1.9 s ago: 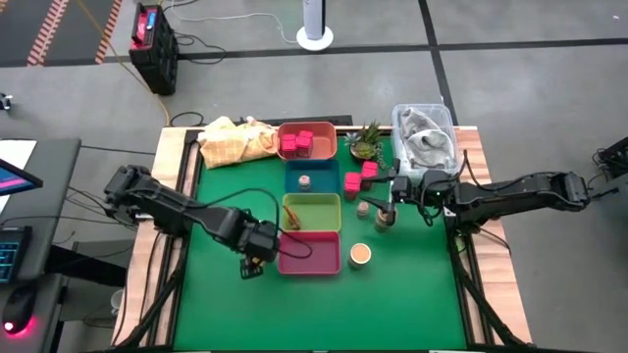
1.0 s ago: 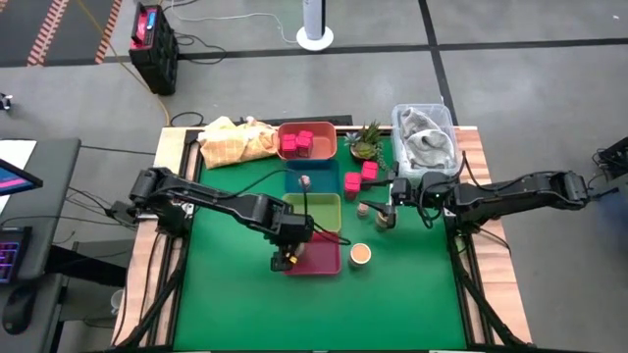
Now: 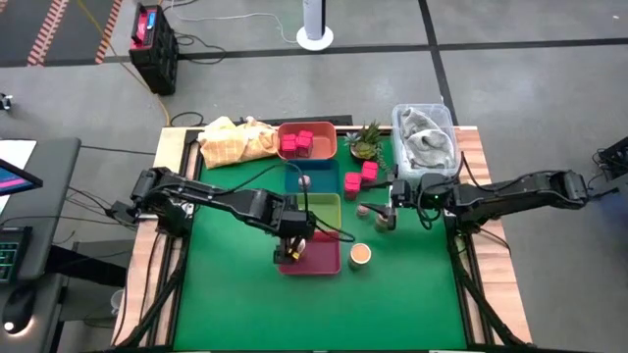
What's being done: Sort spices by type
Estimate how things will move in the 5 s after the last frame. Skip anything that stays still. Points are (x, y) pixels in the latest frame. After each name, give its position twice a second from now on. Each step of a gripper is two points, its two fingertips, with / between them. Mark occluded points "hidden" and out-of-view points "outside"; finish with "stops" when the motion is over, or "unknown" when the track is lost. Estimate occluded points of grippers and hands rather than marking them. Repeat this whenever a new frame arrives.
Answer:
paper cup: (297, 249) (296, 248) (295, 248) (295, 249) (295, 249) (295, 249) (294, 249) (288, 249) (284, 249) stops
paper cup: (359, 256) (359, 256) (359, 256) (359, 256) (359, 256) (359, 256) (355, 253) (329, 251) (310, 249) (304, 250) (303, 249)
robot's left gripper: (297, 222)/(296, 245) (341, 219)/(341, 243) (362, 234)/(360, 257) (368, 245)/(362, 270) (367, 242)/(361, 269) (367, 247)/(363, 266) (367, 241)/(362, 260) (329, 235)/(326, 255) (319, 239)/(318, 259) (325, 224)/(325, 250) (363, 203)/(364, 228)
robot's right gripper: (361, 204)/(362, 185) (367, 205)/(370, 187) (384, 196)/(388, 180) (384, 196)/(388, 180) (384, 196)/(388, 180) (384, 197)/(388, 180) (384, 197)/(388, 181) (384, 197)/(388, 181) (384, 197)/(388, 181) (384, 197)/(387, 181) (390, 194)/(396, 179)

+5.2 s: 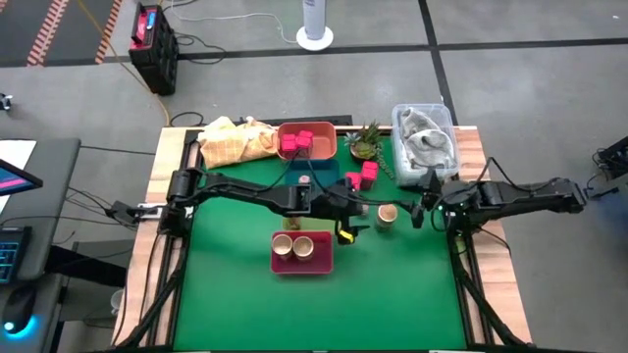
paper cup: (386, 217) (386, 217) (385, 218) (375, 224) (367, 230) (360, 233) (355, 236) (350, 236) stops
robot's left gripper: (368, 200)/(370, 225) (364, 199)/(366, 224) (358, 206)/(359, 230) (362, 217)/(361, 242) (366, 213)/(367, 238) (359, 216)/(360, 240) (359, 219)/(359, 244) (358, 222)/(356, 247) (354, 218)/(354, 242) (354, 220)/(354, 243) (354, 225)/(353, 243)
robot's right gripper: (393, 201)/(398, 187) (392, 197)/(403, 187) (390, 210)/(400, 199) (374, 219)/(383, 208) (381, 209)/(391, 197) (368, 232)/(374, 217) (368, 236)/(373, 221) (363, 238)/(366, 222) (368, 233)/(372, 217) stops

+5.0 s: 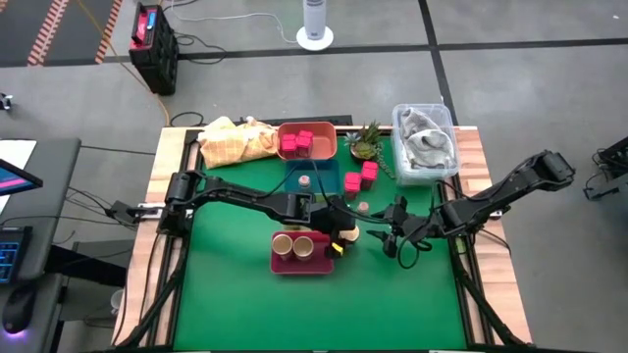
paper cup: (348, 236) (348, 239) (348, 242) (349, 241) (356, 241) (365, 243) (376, 246) (394, 254) (413, 263) (415, 267) hidden
robot's left gripper: (354, 225)/(353, 243) (355, 226)/(353, 244) (359, 224)/(357, 242) (352, 225)/(351, 240) (344, 216)/(342, 230) (341, 223)/(339, 237) (335, 212)/(334, 227) (330, 210)/(329, 225) stops
robot's right gripper: (367, 232)/(371, 216) (367, 232)/(371, 216) (368, 232)/(372, 216) (367, 236)/(371, 220) (353, 246)/(355, 228) (344, 247)/(345, 230) (378, 254)/(381, 237) (391, 244)/(396, 227) (388, 245)/(388, 226) (435, 261)/(427, 237) (430, 265)/(417, 243)

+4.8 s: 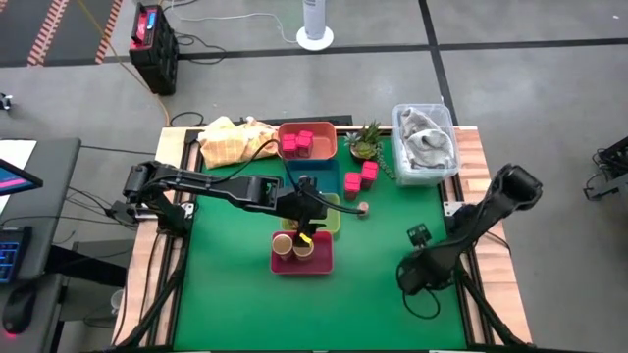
paper cup: hidden hidden (397, 269) (399, 270) (404, 272) (407, 273) (399, 270) (366, 246) (338, 235) (320, 242) (322, 245)
robot's left gripper: (327, 209)/(325, 223) (326, 209)/(324, 224) (325, 208)/(324, 223) (331, 206)/(329, 221) (329, 225)/(324, 239) (318, 251)/(311, 264) (312, 243)/(305, 258) (305, 246)/(297, 261) (300, 236)/(295, 252) (289, 232)/(286, 246) (287, 232)/(284, 247)
robot's right gripper: (434, 263)/(421, 241) (423, 259)/(412, 237) (411, 241)/(416, 217) (394, 261)/(410, 244) (392, 265)/(412, 252) (390, 269)/(410, 259) (391, 271)/(405, 260) (354, 236)/(365, 220) (321, 247)/(326, 226) (309, 251)/(312, 230) (311, 256)/(314, 237)

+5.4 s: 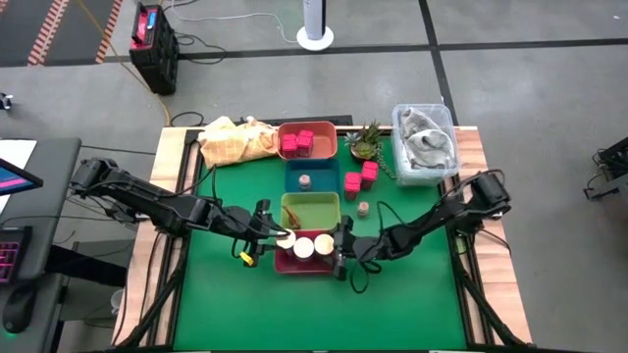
robot's right gripper: (316, 257)/(320, 235) (349, 217)/(361, 202) (356, 210)/(369, 197) (359, 217)/(371, 203) (359, 212)/(365, 205) (360, 212)/(363, 208) (357, 220)/(366, 203) (355, 208)/(365, 190) (353, 205)/(360, 192) (350, 208)/(355, 200) (333, 201)/(337, 191)

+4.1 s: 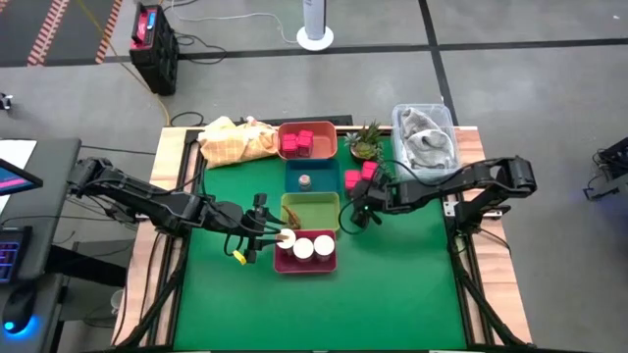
robot's left gripper: (287, 225)/(284, 240) (286, 225)/(284, 240) (286, 225)/(284, 240) (285, 220)/(284, 235) (269, 222)/(268, 236) (269, 216)/(270, 230) (272, 203)/(274, 216) (277, 205)/(278, 218) (273, 202)/(275, 215) stops
robot's right gripper: (354, 203)/(360, 193) (347, 213)/(352, 204) (330, 196)/(335, 186) (320, 177)/(325, 167) (319, 176)/(325, 165) (318, 178)/(324, 165) (331, 175)/(338, 161) (344, 184)/(352, 171) (348, 176)/(358, 166) (342, 179)/(355, 166) (348, 181)/(363, 170)

